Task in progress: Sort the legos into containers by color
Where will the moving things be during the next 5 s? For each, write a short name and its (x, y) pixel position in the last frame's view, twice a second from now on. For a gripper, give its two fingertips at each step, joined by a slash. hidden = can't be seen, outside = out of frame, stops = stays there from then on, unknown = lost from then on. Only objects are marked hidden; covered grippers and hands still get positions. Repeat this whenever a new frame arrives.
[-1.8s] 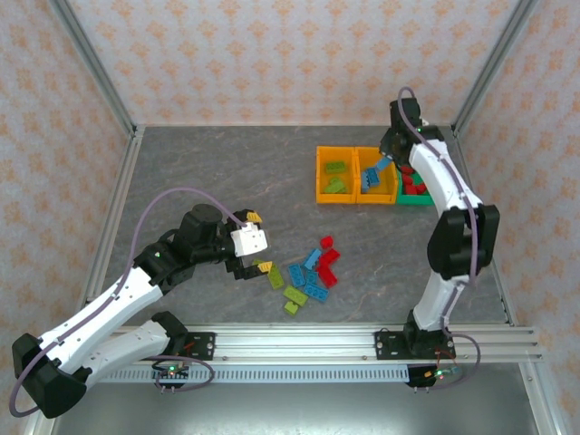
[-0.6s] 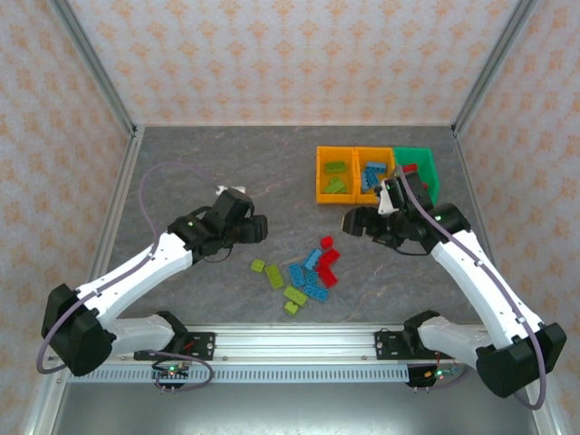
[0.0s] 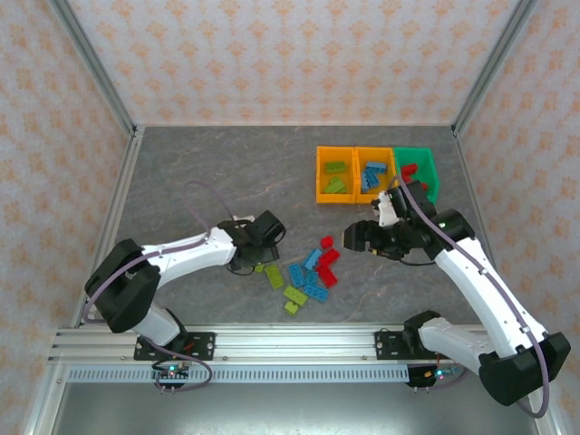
small green brick: (257, 266) (257, 266) hidden (269, 250) (337, 208) hidden hidden hidden hidden hidden (333, 176)
robot's left gripper: (243, 259)/(268, 252) (247, 265)/(265, 259) (249, 265)/(260, 261) (263, 242)/(272, 239) (321, 153)/(329, 152) (315, 158)/(330, 157) (244, 180)/(266, 190) (240, 217)/(263, 248) (246, 221)/(265, 255) (241, 216)/(262, 249) (238, 217)/(260, 248)
robot's right gripper: (346, 243)/(369, 248) (348, 248)/(370, 252) (347, 245)/(370, 251) (345, 235)/(367, 245) (353, 228)/(376, 241) (367, 232)/(394, 248) (375, 214)/(402, 228) (375, 211)/(392, 220) (382, 220)/(392, 225) (348, 169)/(357, 172) (330, 163)/(347, 167)

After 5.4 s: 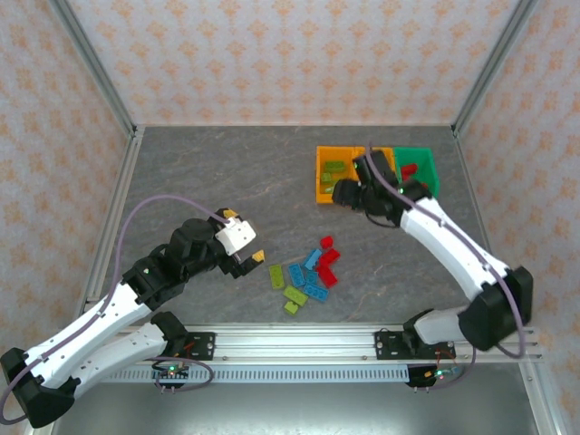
small red brick: (326, 242) (326, 242) hidden hidden (409, 170) hidden hidden (410, 177) (410, 177) hidden (410, 177)
long red brick: (328, 258) (328, 258) (328, 258) (328, 258) (328, 258) (328, 258) (328, 258) (327, 259) (329, 258) (374, 221) (410, 179)
robot's left gripper: (239, 218)/(261, 250) (250, 232)/(264, 268) (250, 233)/(263, 270) (248, 233)/(262, 269) (245, 231)/(260, 267) (245, 231)/(260, 267) (250, 223)/(272, 252) (249, 222)/(271, 252) (249, 223)/(271, 253) (249, 222)/(270, 253) (244, 221)/(267, 251)
robot's right gripper: (340, 194)/(361, 199) (319, 243)/(344, 239) (323, 240)/(332, 239) (383, 184)/(391, 187) (414, 156)/(426, 164) (402, 177)/(419, 189) (329, 249)/(354, 258) (322, 250)/(345, 265) (325, 254)/(334, 261) (361, 224)/(367, 231) (418, 162)/(425, 171)

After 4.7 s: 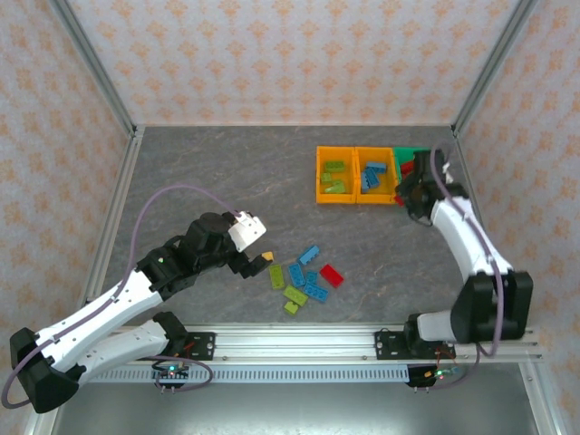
long red brick: (402, 197) (415, 168) stops
light blue long brick: (309, 255) (309, 255) (309, 255) (309, 255) hidden hidden hidden (377, 190) stops
robot's left gripper: (248, 222)/(270, 252) (245, 222)/(267, 251) (264, 214)/(292, 236) (300, 236)/(322, 249) (310, 251)/(319, 256) (338, 223)/(344, 228) (378, 163)/(384, 167) (377, 160)/(390, 168) (324, 158)/(340, 168) (268, 217)/(283, 248) (261, 232)/(271, 270)
robot's right gripper: (403, 191)/(409, 198) (413, 155)/(428, 168) (395, 191)/(413, 208) (375, 244)/(396, 258) (374, 251)/(395, 266) (373, 242)/(393, 258) (385, 234)/(405, 251) (386, 239)/(407, 256) (372, 247)/(393, 262) (333, 266)/(358, 280) (322, 269)/(348, 286)

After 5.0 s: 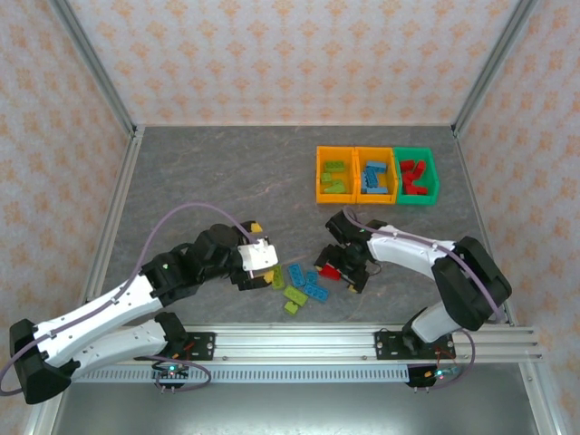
long red brick: (330, 271) (349, 248) (368, 224) hidden (416, 172) (418, 179) (419, 179) (419, 179) (419, 179) (419, 179) hidden
long blue brick: (315, 292) (315, 292) (315, 292) (315, 292) (315, 292) (315, 292) (315, 292) hidden hidden (338, 241) hidden
small blue brick: (311, 276) (311, 276) (311, 276) (311, 276) (311, 276) (311, 276) (311, 276) (311, 276) hidden (319, 265) (319, 265)
robot's left gripper: (261, 232)/(271, 269) (261, 235)/(270, 272) (261, 236)/(270, 273) (260, 234)/(271, 271) (252, 218)/(271, 252) (249, 216)/(268, 251) (253, 226)/(265, 263) (252, 229)/(264, 266) stops
robot's right gripper: (322, 269)/(348, 286) (331, 275)/(346, 285) (336, 251)/(343, 256) (410, 189)/(415, 195) (415, 160)/(426, 174) (393, 181)/(410, 196) (328, 285)/(352, 279) (312, 300)/(332, 288) (317, 294)/(325, 289) (334, 255)/(342, 254) (383, 176)/(391, 179)

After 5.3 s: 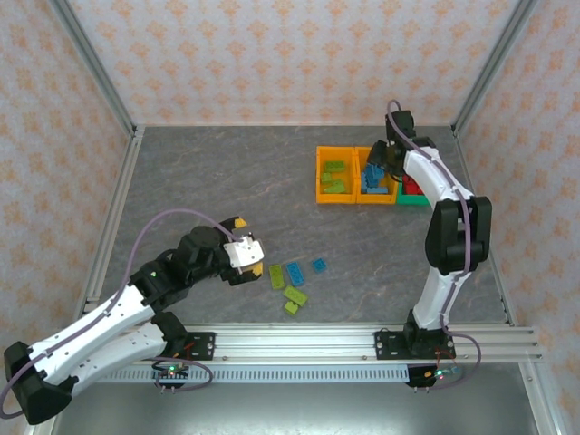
long green brick: (276, 276) (276, 276) (276, 276) hidden hidden hidden hidden (345, 178) stops
robot's left gripper: (246, 226)/(260, 261) (243, 201)/(269, 211) (263, 258)/(289, 256) (266, 272)/(284, 269) (271, 273)/(280, 272) (325, 184)/(334, 183) (340, 160)/(353, 161) (303, 181)/(319, 184) (286, 282)/(306, 296) (292, 302)/(305, 313) (291, 305)/(299, 312)
robot's right gripper: (375, 159)/(390, 165) (359, 201)/(377, 209) (333, 246)/(355, 250) (331, 248)/(353, 251) (330, 256)/(353, 260) (362, 226)/(383, 238) (375, 231)/(397, 244) (371, 229)/(393, 242) (360, 230)/(382, 242) stops

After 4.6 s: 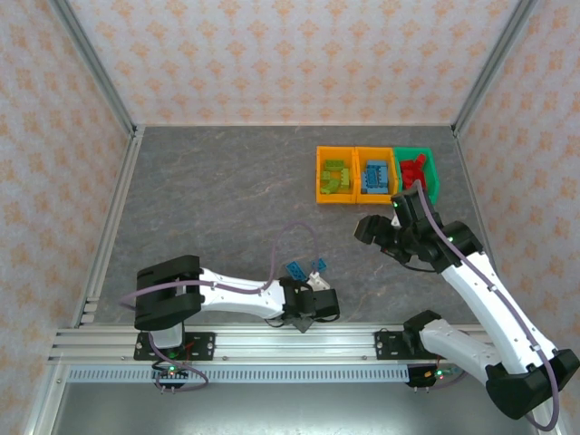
small blue brick: (319, 265) (319, 265) (319, 265) (319, 265) (319, 265) (319, 265) hidden hidden hidden (369, 171) (367, 169)
robot's left gripper: (293, 303)/(305, 313) (289, 306)/(296, 312) (295, 257)/(304, 260) (336, 168)/(345, 170) (344, 157)/(359, 160) (282, 162)/(300, 167) (228, 217)/(250, 243) (238, 243)/(253, 280) (239, 243)/(253, 280) (237, 243)/(252, 280) (233, 242)/(249, 278)
robot's right gripper: (360, 232)/(383, 244) (361, 234)/(383, 246) (350, 244)/(369, 255) (351, 240)/(371, 252) (355, 241)/(375, 254) (345, 246)/(366, 257) (319, 260)/(343, 259) (316, 269)/(329, 266) (328, 239)/(336, 239) (375, 169)/(385, 174) (369, 172)/(386, 181)

